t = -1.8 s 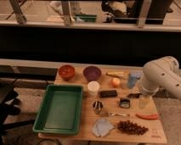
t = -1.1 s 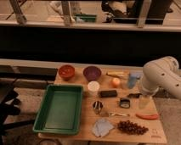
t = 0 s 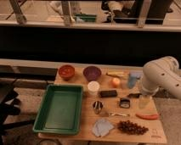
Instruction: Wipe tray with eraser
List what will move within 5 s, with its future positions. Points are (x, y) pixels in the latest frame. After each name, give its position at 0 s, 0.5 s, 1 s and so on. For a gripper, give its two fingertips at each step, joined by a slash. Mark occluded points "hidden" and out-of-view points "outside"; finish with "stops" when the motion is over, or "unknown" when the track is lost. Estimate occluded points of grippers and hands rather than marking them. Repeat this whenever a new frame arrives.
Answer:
robot's right gripper: (142, 106)/(136, 86) (142, 106)/(136, 86) (140, 108)/(135, 87) (137, 109)/(132, 89) (134, 110)/(130, 91) (129, 105)/(126, 86) (121, 99)/(117, 81) (115, 99)/(111, 81) (112, 98)/(108, 80) (108, 99)/(104, 82) (107, 98)/(103, 81)

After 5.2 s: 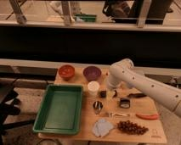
robot's right gripper: (107, 99)/(104, 82) (108, 100)/(105, 83) (110, 99)/(107, 83) (109, 100)/(106, 85) (109, 100)/(106, 85) (112, 102)/(109, 87) (114, 103)/(111, 89) (112, 101)/(111, 93) (112, 98)/(111, 95) (113, 96)/(112, 95) (114, 96)/(114, 95)

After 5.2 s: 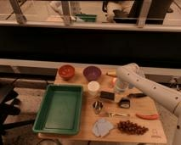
black rectangular eraser: (108, 96) (103, 97) (98, 98) (93, 99) (88, 100) (83, 101) (77, 103) (70, 106) (65, 107) (63, 108) (65, 108)
robot's right gripper: (114, 95)/(114, 95) (114, 95)/(114, 94) (111, 97)/(111, 95) (104, 97)/(104, 96) (97, 98)/(96, 97) (90, 100)/(89, 98) (83, 101)/(82, 100) (77, 104)/(76, 103) (74, 104)/(73, 103) (67, 105)/(66, 103) (71, 106)/(71, 105)

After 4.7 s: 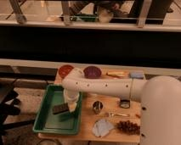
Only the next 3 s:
black rectangular eraser: (62, 109) (67, 108) (66, 102) (64, 100) (63, 97) (58, 99) (55, 100)
robot's right gripper: (68, 106)/(67, 104) (73, 106)/(72, 104) (71, 100)/(70, 99) (70, 96)/(69, 95) (69, 94)/(69, 93) (62, 94)/(61, 92) (59, 99)/(58, 98)

